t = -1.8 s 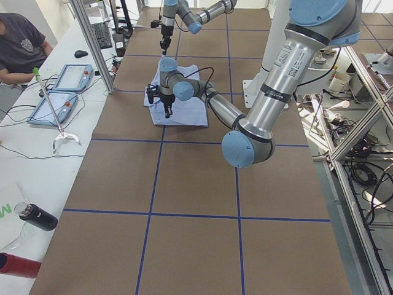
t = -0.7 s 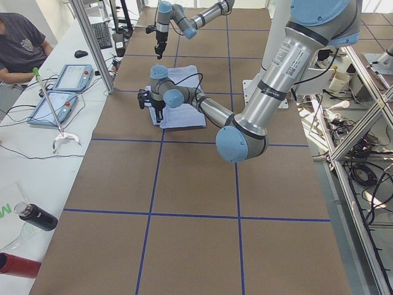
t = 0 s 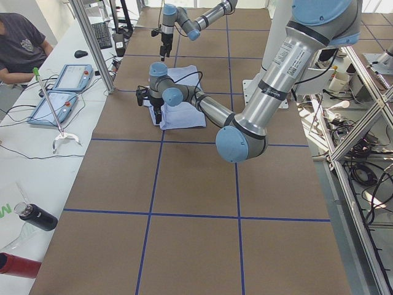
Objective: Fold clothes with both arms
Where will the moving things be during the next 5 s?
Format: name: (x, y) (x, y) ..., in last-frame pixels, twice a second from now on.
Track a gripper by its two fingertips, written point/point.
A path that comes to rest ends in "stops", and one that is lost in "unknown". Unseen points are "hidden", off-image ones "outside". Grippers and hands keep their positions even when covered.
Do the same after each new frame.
light blue shirt: (178, 100) (178, 100) (178, 100) (178, 100) (178, 99) (178, 98) (185, 93) (194, 87) (203, 80) (206, 79) (206, 79)
robot's left gripper: (158, 123)/(156, 111) (159, 118)/(157, 105) (160, 116)/(158, 104) (160, 115)/(158, 103) (160, 116)/(158, 104) (159, 115)/(157, 103) (159, 114)/(157, 102) (160, 114)/(157, 102) (160, 114)/(157, 102) (160, 115)/(158, 102) (172, 111)/(169, 98)
robot's right gripper: (163, 61)/(168, 58) (178, 65)/(182, 61) (185, 67)/(188, 64) (187, 68)/(189, 67) (189, 68)/(189, 68) (193, 66)/(193, 66) (204, 62)/(204, 62) (216, 56)/(216, 56) (231, 52)/(231, 52) (240, 50)/(240, 50) (229, 48)/(230, 46)

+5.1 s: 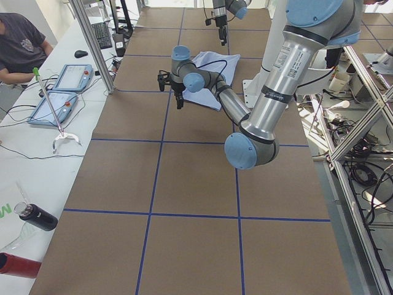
light blue shirt: (206, 79) (206, 79) (206, 79) (206, 79) (206, 79) (206, 79) (206, 79) (205, 80) (200, 85) (195, 89) (186, 91)
robot's left gripper: (178, 109)/(176, 96) (209, 99)/(204, 87) (215, 102)/(209, 91) (219, 110)/(213, 99) (219, 111)/(214, 102) (219, 111)/(215, 104) (217, 108)/(216, 107) (213, 106)/(213, 106) (191, 111)/(191, 111) (161, 104)/(161, 104) (142, 98)/(142, 98)
robot's right gripper: (224, 47)/(226, 45) (211, 40)/(213, 40) (208, 40)/(210, 40) (208, 41)/(210, 41) (208, 41)/(210, 41) (207, 41)/(210, 41) (207, 41)/(209, 41) (206, 41)/(208, 40) (205, 39)/(207, 39) (203, 38)/(206, 38) (202, 37)/(204, 37)

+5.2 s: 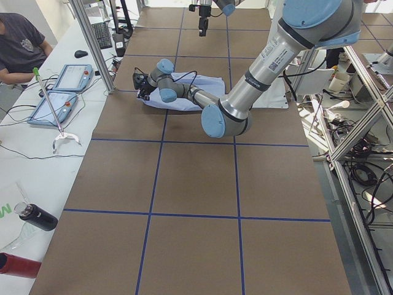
robot's left gripper: (139, 98)/(139, 97) (136, 101)/(134, 93) (143, 101)/(142, 87) (149, 96)/(147, 82) (152, 104)/(149, 90) stops
robot's right gripper: (201, 37)/(204, 37) (197, 40)/(200, 40) (188, 55)/(190, 53) (184, 66)/(186, 63) (183, 72)/(184, 69) (182, 78)/(183, 74) (182, 81)/(183, 77) (182, 80)/(182, 79) (179, 77)/(179, 74) stops

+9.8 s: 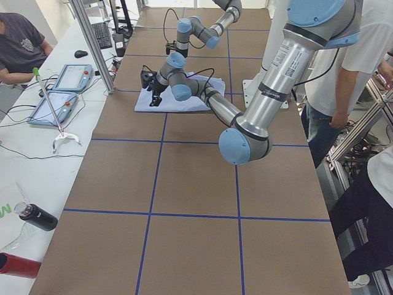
robot's left gripper: (151, 106)/(149, 92) (151, 106)/(149, 92) (152, 104)/(150, 90) (155, 96)/(154, 82) (156, 93)/(155, 78) (157, 92)/(155, 77) stops
robot's right gripper: (180, 73)/(180, 73) (180, 71)/(180, 71) (178, 71)/(178, 69) (179, 71)/(179, 63) (183, 72)/(183, 68) (184, 73)/(184, 72) stops

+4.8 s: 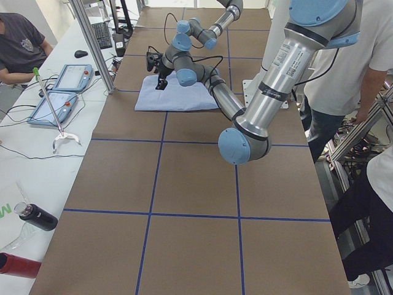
robot's left gripper: (157, 89)/(156, 74) (157, 89)/(156, 74) (157, 89)/(156, 74) (166, 89)/(163, 75) (196, 91)/(191, 77) (218, 101)/(212, 88) (224, 107)/(217, 95) (226, 109)/(220, 98) (225, 107)/(222, 103) (220, 102)/(220, 102) (220, 102)/(220, 102)
robot's right gripper: (184, 74)/(184, 74) (186, 70)/(186, 70) (186, 68)/(186, 67) (183, 64)/(183, 60) (187, 59)/(188, 55) (192, 59)/(193, 55) (193, 60)/(194, 56) (194, 61)/(195, 57) (195, 63)/(196, 59) (203, 72)/(205, 68) (214, 83)/(219, 77)

